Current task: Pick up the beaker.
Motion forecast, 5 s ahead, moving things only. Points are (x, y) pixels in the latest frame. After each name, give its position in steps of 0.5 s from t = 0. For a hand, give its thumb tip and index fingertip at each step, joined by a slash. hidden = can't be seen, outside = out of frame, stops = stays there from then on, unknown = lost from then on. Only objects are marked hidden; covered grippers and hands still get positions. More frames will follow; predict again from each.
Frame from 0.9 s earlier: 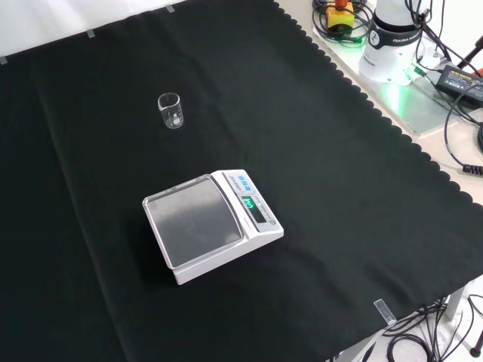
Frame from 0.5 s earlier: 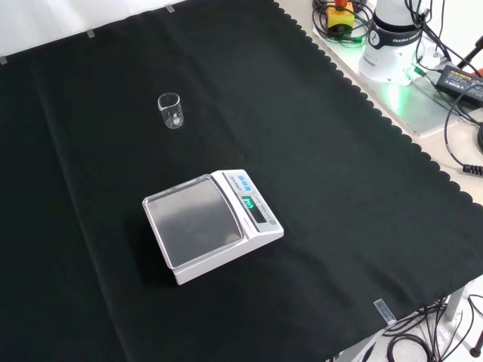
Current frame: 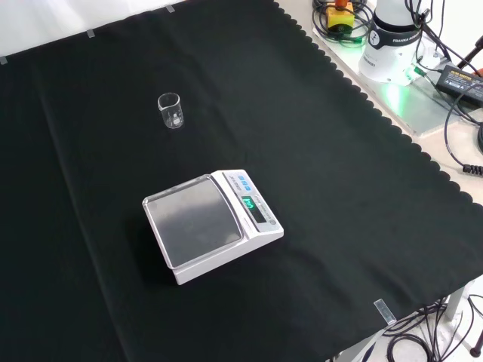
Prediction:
white and black robot hand: outside outside outside (204, 35)/(145, 21) (189, 51)/(134, 38) (171, 76)/(122, 64) (163, 90)/(119, 80) (168, 99)/(125, 92) (176, 105)/(134, 100) (183, 109)/(139, 103) (185, 114)/(145, 107)

